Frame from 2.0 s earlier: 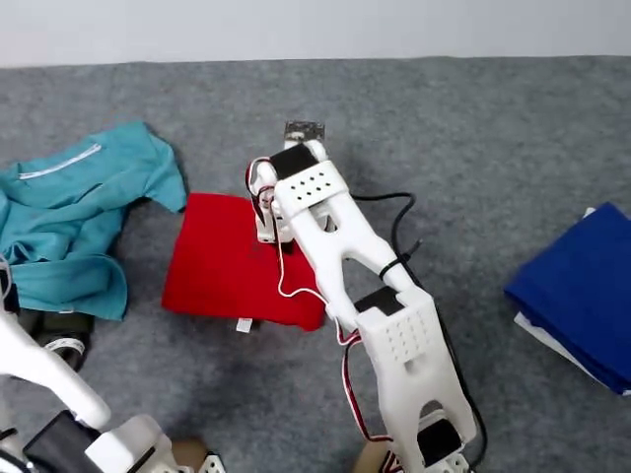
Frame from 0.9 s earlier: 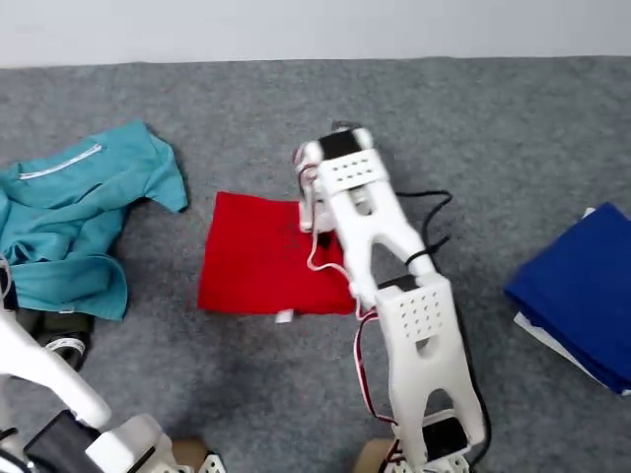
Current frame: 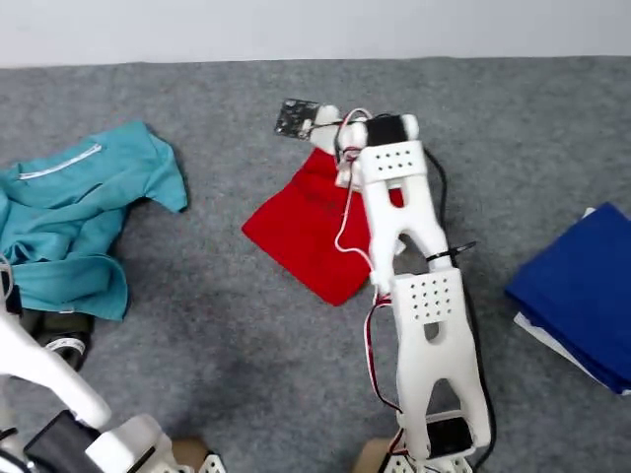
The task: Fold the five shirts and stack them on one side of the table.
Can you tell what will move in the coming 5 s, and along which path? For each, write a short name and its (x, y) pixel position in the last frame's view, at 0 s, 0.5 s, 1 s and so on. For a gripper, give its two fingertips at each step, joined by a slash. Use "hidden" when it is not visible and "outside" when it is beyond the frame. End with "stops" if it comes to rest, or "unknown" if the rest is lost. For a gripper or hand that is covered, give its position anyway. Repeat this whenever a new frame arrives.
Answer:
red folded shirt: (332, 221) (332, 219) (331, 219) (331, 219) (331, 219) (331, 219) (331, 219) (331, 219) (331, 219) (328, 213) (340, 209)
left gripper: (1, 325)/(13, 323) (0, 324)/(9, 322) (0, 323)/(7, 321) (2, 324)/(10, 322) (7, 327)/(19, 325) (13, 330)/(28, 329) (18, 329)/(34, 328) (25, 322)/(39, 322) stops
right gripper: (371, 197)/(376, 190) (365, 183)/(373, 177) (374, 165)/(386, 162) (377, 161)/(395, 162) (355, 183)/(385, 184) (334, 205)/(375, 206) (335, 208)/(384, 220) (337, 207)/(393, 236) (343, 214)/(393, 244) (362, 216)/(377, 222) (382, 200)/(392, 204)

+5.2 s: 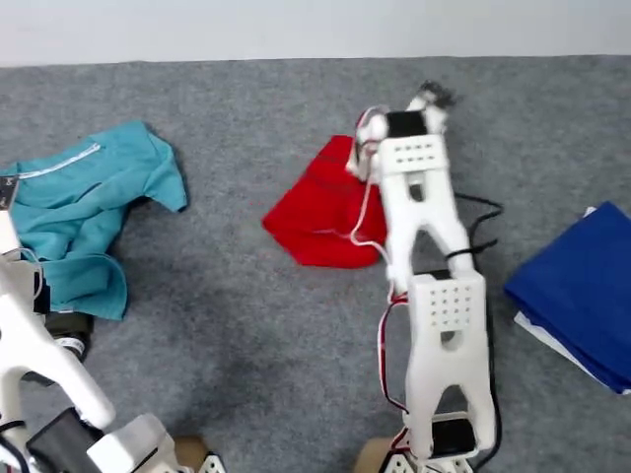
red folded shirt: (347, 207) (447, 209) (523, 219) (557, 240) (582, 260) (596, 276) (598, 279) stops
left gripper: (25, 322)/(39, 322) (25, 322)/(39, 322) (28, 321)/(43, 322) (42, 317)/(58, 318) (53, 316)/(69, 318) (56, 320)/(73, 322) (60, 325)/(77, 327) stops
right gripper: (390, 191)/(400, 195) (483, 164)/(493, 168) (571, 178)/(581, 183) (602, 210)/(612, 215) (621, 229)/(629, 235) outside outside outside outside outside outside

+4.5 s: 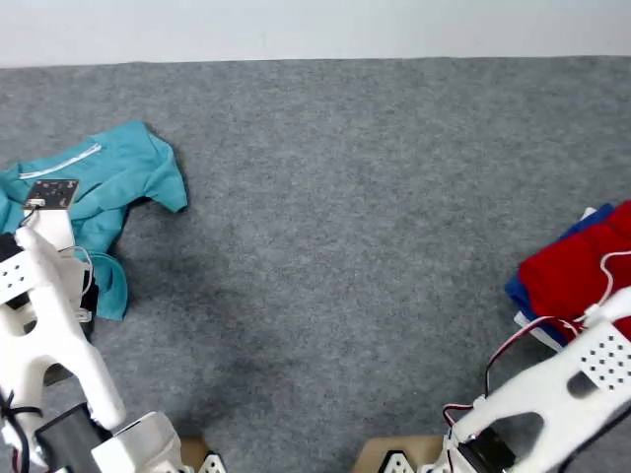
teal shirt: (79, 217) (79, 217) (79, 217) (79, 217) (79, 217) (79, 217) (79, 217) (79, 217) (90, 211) (145, 183) (193, 180)
left gripper: (63, 328)/(80, 330) (63, 328)/(80, 330) (63, 328)/(80, 330) (63, 328)/(80, 330) (63, 328)/(80, 330) (61, 325)/(79, 327) (56, 318)/(76, 319) (57, 285)/(87, 284) (72, 241)/(108, 240) (145, 154)/(166, 156) (168, 123)/(180, 127)
right gripper: outside outside outside outside outside (578, 285)/(617, 313) (580, 268)/(617, 296) (548, 298)/(584, 319) (521, 322)/(557, 338) (516, 327)/(550, 342) (499, 321)/(533, 332)

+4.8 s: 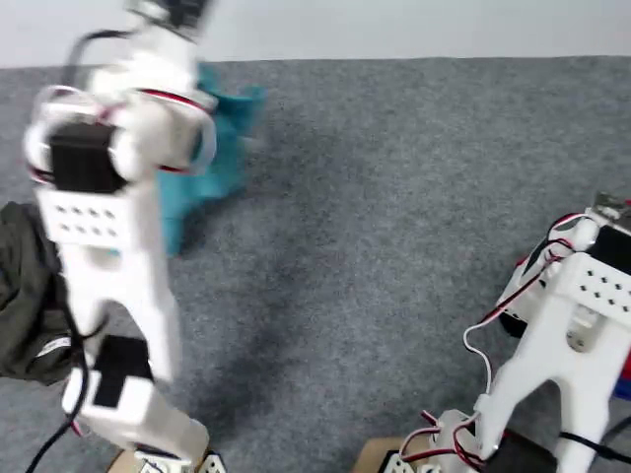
teal shirt: (177, 166) (216, 201) (255, 237) (278, 258) (278, 258) (278, 259) (280, 247) (296, 216) (312, 197) (315, 203) (315, 204)
left gripper: (189, 102)/(201, 106) (135, 156)/(149, 157) (82, 210)/(96, 207) (48, 259)/(64, 255) (47, 275)/(63, 273) (50, 279)/(66, 277) (53, 276)/(70, 275) (80, 275)/(98, 275) (140, 254)/(159, 256) (212, 207)/(233, 209) (257, 190)/(283, 192)
right gripper: (513, 330)/(546, 345) (479, 306)/(514, 314) (446, 282)/(481, 283) (403, 251)/(436, 245) (365, 233)/(397, 224) (358, 236)/(377, 230) (364, 193)/(374, 189) (386, 130)/(395, 126) (412, 109)/(422, 105) (423, 132)/(433, 128) (418, 139)/(428, 135)

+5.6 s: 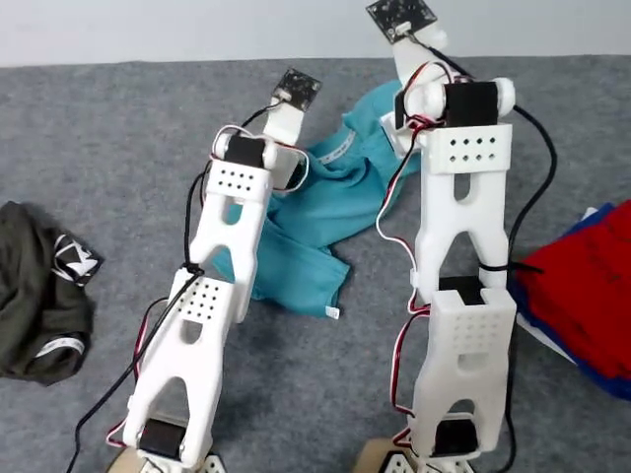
teal shirt: (315, 204) (315, 204) (315, 204) (315, 204) (319, 203) (333, 198) (323, 200) (312, 210) (305, 216) (311, 206) (349, 197)
left gripper: (275, 193)/(292, 193) (266, 175)/(279, 176) (264, 179)/(280, 181) (273, 197)/(290, 199) (266, 174)/(276, 177) (245, 135)/(261, 141) (259, 163)/(287, 169) (278, 186)/(310, 194) (294, 193)/(314, 200) (284, 148)/(294, 152) (229, 94)/(239, 96)
right gripper: (411, 138)/(421, 134) (411, 138)/(421, 134) (411, 138)/(421, 134) (411, 138)/(421, 134) (424, 137)/(434, 133) (451, 133)/(461, 129) (427, 127)/(436, 123) (402, 146)/(411, 140) (386, 157)/(395, 151) (402, 151)/(412, 145) (454, 130)/(464, 127)

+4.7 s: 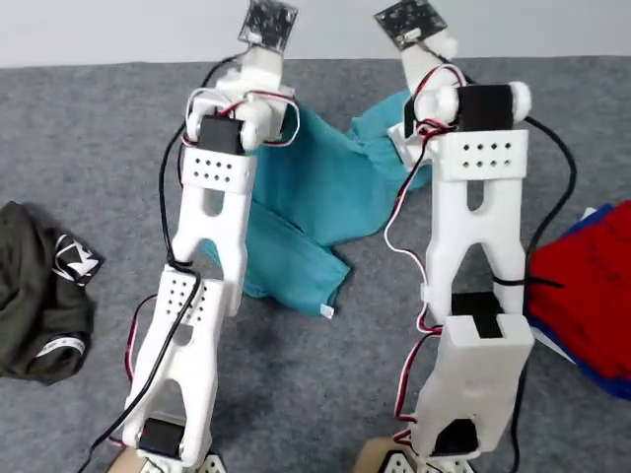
teal shirt: (315, 199) (371, 195) (426, 191) (394, 209) (306, 242) (275, 281) (267, 291) stops
left gripper: (273, 118)/(283, 121) (199, 77)/(210, 79) (125, 36)/(137, 37) outside outside outside outside outside outside outside outside
right gripper: (417, 146)/(427, 141) (478, 120)/(488, 118) (539, 94)/(549, 96) (435, 130)/(445, 129) (223, 206)/(230, 199) (186, 282)/(198, 263) (252, 288)/(271, 265) (316, 346)/(336, 323) (311, 360)/(333, 335) (297, 348)/(318, 327) (301, 340)/(311, 330)

